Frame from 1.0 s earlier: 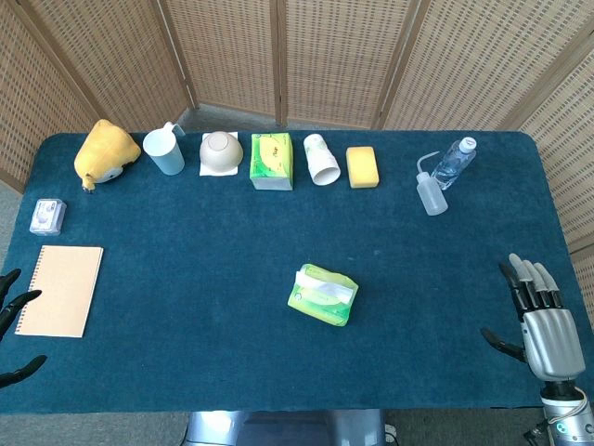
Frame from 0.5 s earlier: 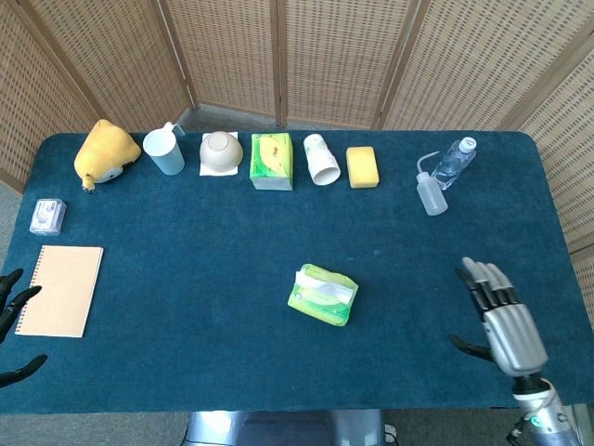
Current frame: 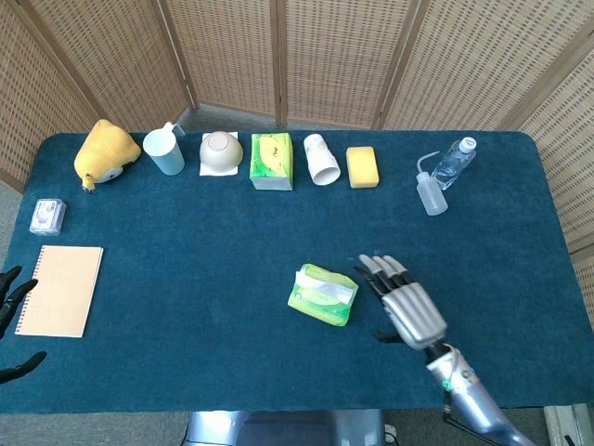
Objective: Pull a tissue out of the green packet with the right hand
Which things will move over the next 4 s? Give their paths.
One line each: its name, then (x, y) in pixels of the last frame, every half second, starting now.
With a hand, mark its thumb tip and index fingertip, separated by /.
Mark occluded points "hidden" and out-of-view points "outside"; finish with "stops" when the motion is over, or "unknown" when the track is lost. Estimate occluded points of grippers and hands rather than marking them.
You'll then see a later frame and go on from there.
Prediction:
white tissue: (325, 287) (325, 287) (325, 287) (319, 284) (260, 278) (222, 325) (234, 324) (242, 317) (243, 315)
left robot hand: (46, 353)/(37, 281) (40, 347)/(28, 274) (38, 343)/(26, 270) (38, 343)/(26, 270) (38, 345)/(26, 271) (40, 345)/(28, 271) (41, 344)/(31, 271) (43, 347)/(32, 274) (46, 348)/(38, 276)
right robot hand: (372, 333)/(355, 268) (326, 314)/(309, 260) (316, 295)/(315, 275) (314, 294)/(311, 278) (272, 303)/(275, 294) (228, 352)/(230, 340) (231, 318)/(229, 290) (267, 297)/(251, 237) (361, 298)/(348, 232)

